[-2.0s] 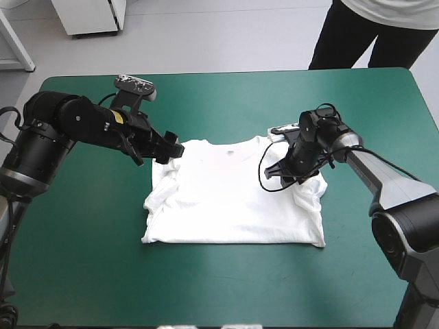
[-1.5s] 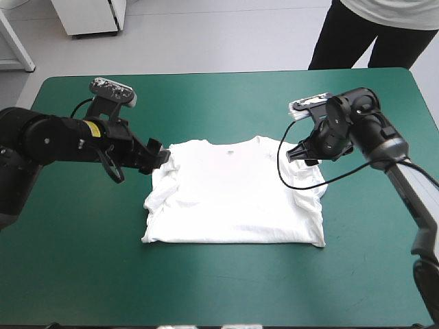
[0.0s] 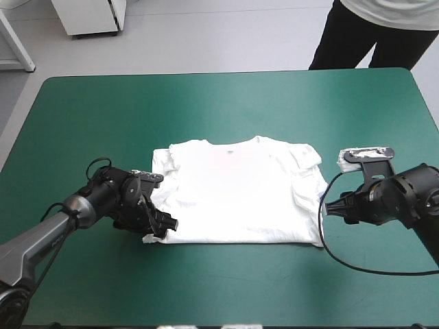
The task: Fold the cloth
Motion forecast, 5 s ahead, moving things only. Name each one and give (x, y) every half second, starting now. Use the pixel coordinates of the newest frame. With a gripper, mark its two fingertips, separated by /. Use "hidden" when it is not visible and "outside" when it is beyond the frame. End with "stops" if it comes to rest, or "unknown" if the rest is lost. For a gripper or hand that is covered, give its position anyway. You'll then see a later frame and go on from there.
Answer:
white T-shirt: (235, 193) (235, 193) (235, 193) (235, 193) (234, 192) (234, 179) (235, 167) stops
left gripper: (167, 218)/(160, 237) (159, 231)/(157, 234) (158, 231)/(156, 234) (158, 231)/(156, 234) (157, 228)/(155, 231) (157, 197)/(155, 201) (158, 166)/(156, 171) (162, 168)/(160, 172) (172, 165)/(166, 176) (177, 149)/(169, 169) (188, 142)/(182, 159)
right gripper: (342, 196)/(347, 223) (334, 207)/(338, 232) (316, 215)/(320, 236) (307, 225)/(310, 239) (312, 225)/(314, 229) (317, 188)/(319, 192) (310, 152)/(311, 156) (304, 146)/(304, 150) (296, 145)/(299, 157) (302, 132)/(306, 153) (329, 127)/(332, 152)

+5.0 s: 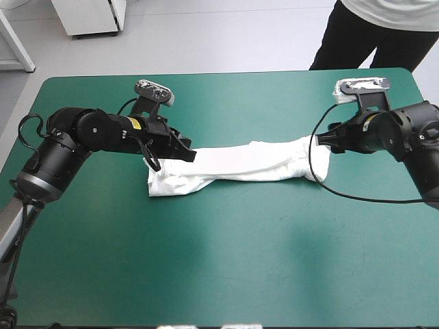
white T-shirt: (235, 165) (235, 165) (235, 165) (235, 165) (234, 165) (230, 164) (229, 160) (230, 154) (230, 154) (211, 158) (194, 162)
left gripper: (189, 142)/(182, 158) (217, 152)/(214, 160) (228, 156)/(225, 161) (234, 160)/(231, 164) (235, 162)/(233, 165) (235, 162)/(233, 165) (235, 162)/(233, 165) (235, 161)/(232, 164) (218, 133)/(215, 137) (165, 100)/(163, 107) (122, 75)/(120, 83)
right gripper: (330, 127)/(333, 152) (362, 122)/(362, 147) (342, 127)/(341, 149) (327, 133)/(327, 152) (312, 137)/(309, 154) (301, 147)/(299, 157) (297, 142)/(296, 146) (295, 125)/(295, 129) (292, 123)/(293, 128) (239, 134)/(240, 139) (190, 146)/(191, 150)

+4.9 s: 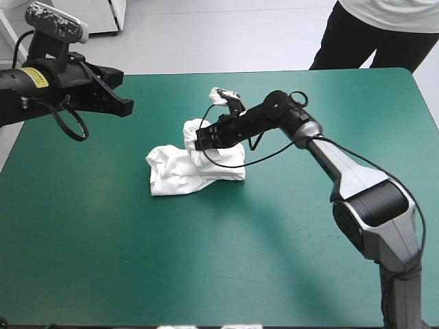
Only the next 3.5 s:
white T-shirt: (195, 161) (191, 167) (191, 167) (191, 167) (191, 167) (190, 169) (274, 172) (323, 173)
right gripper: (196, 143)/(197, 147) (170, 153)/(171, 157) (216, 105)/(214, 122) (231, 127)/(228, 142) (236, 146)/(234, 157) (229, 162)/(229, 166) (314, 175)/(314, 179) (364, 183)/(364, 187)

